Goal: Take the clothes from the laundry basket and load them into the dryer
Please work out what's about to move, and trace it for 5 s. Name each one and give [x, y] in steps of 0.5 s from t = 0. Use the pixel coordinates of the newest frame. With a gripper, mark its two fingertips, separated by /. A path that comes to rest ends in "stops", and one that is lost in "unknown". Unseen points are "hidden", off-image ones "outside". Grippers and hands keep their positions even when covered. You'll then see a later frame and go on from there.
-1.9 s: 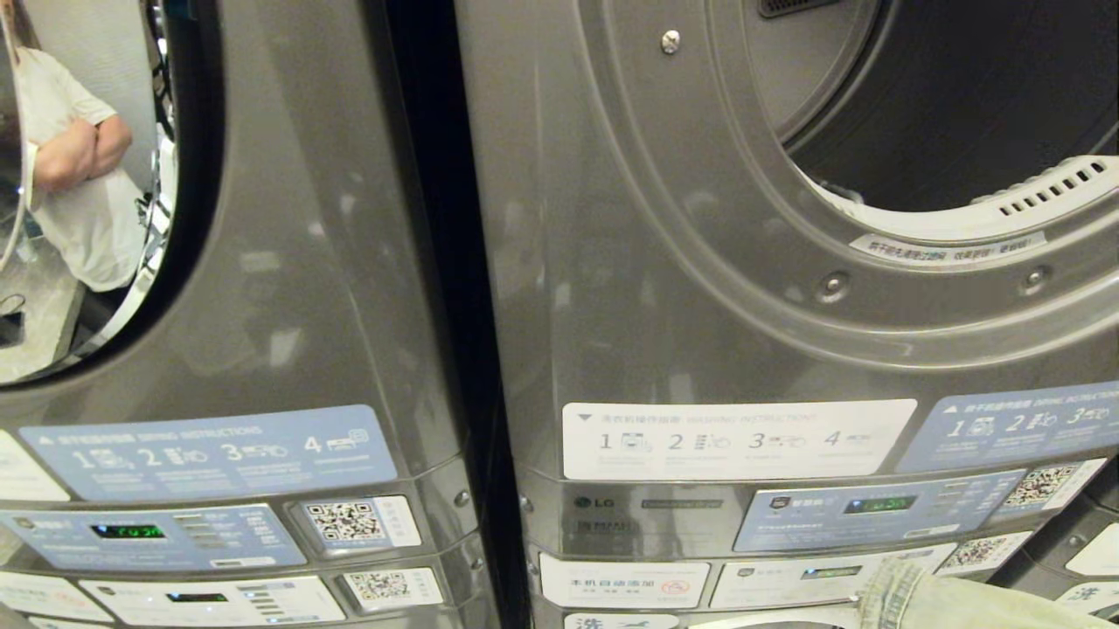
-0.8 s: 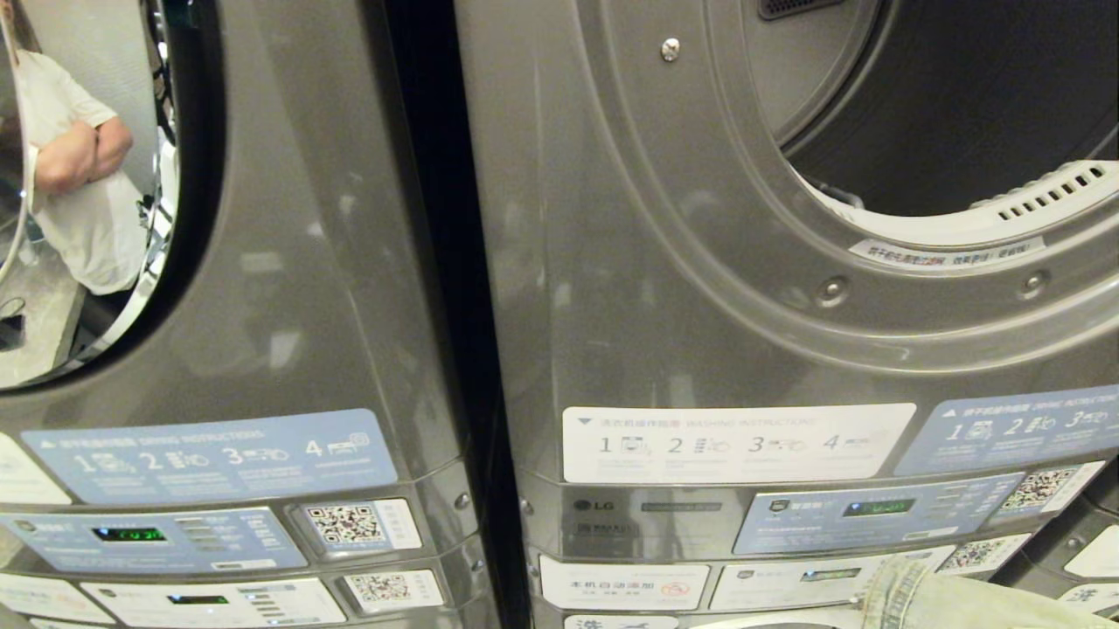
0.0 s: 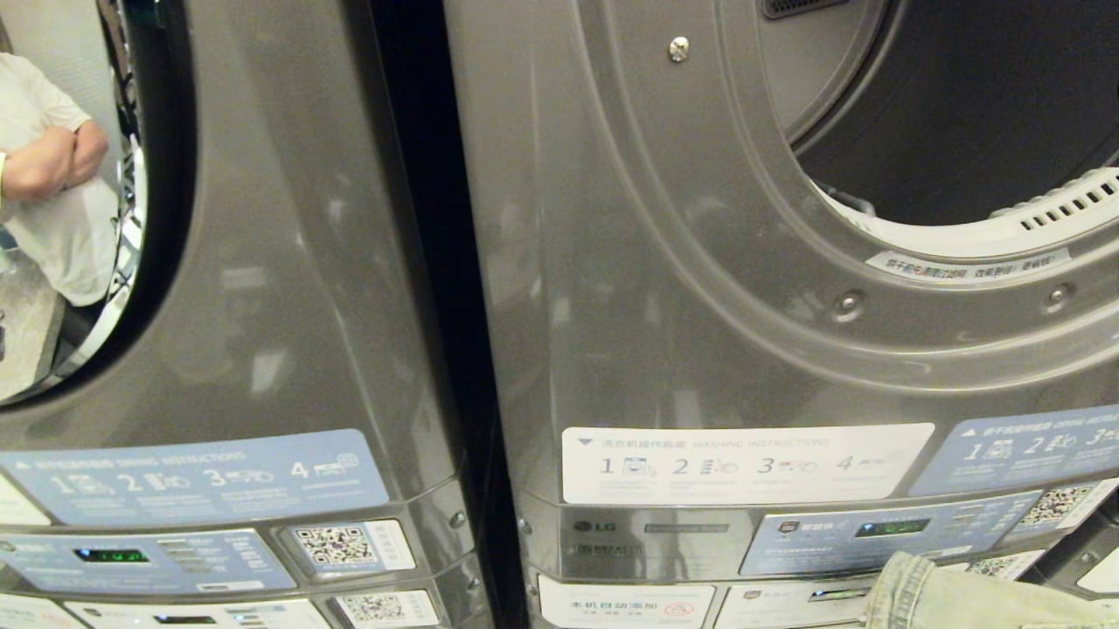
grey denim garment: [979, 601] hidden hidden [976, 143] [972, 149] [982, 185] [995, 205] [998, 206] [997, 206] [997, 206] [997, 174]
robot's right gripper: outside outside outside outside outside [894, 46]/[992, 33] [992, 52]/[1117, 37] outside outside [1094, 226]/outside outside

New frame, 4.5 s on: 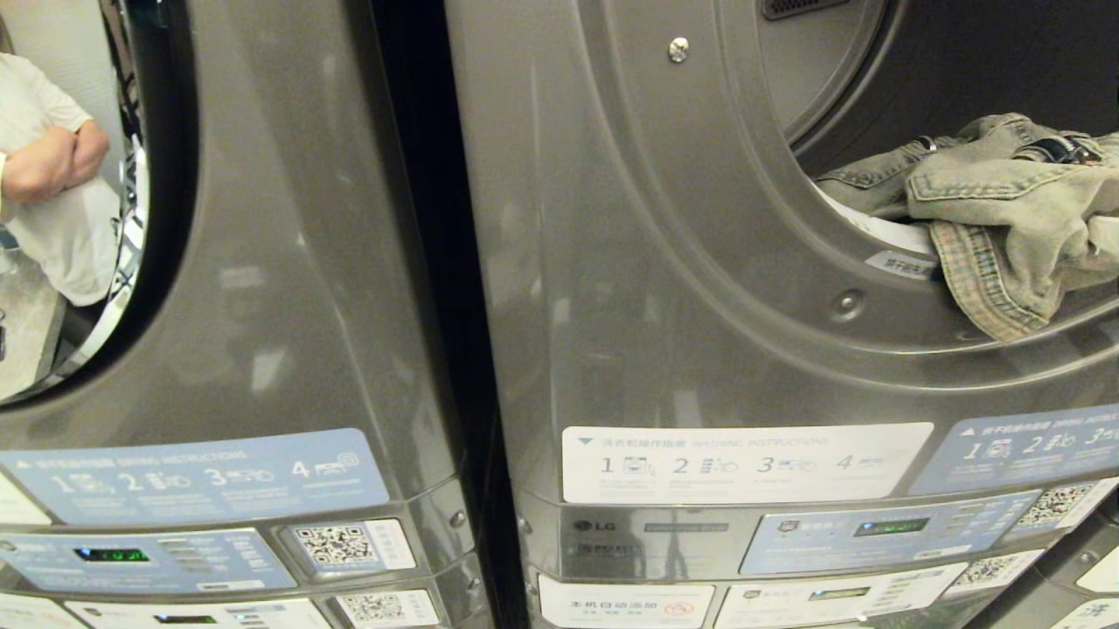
grey denim garment: [997, 206] [997, 171] [997, 136] [963, 133] [958, 133] [958, 135] [968, 142] stops
robot's right gripper: [1094, 226]/outside outside outside [982, 40]/[1030, 37] [969, 24]/[1069, 20] [990, 88]/outside [1069, 514]/outside outside outside outside outside

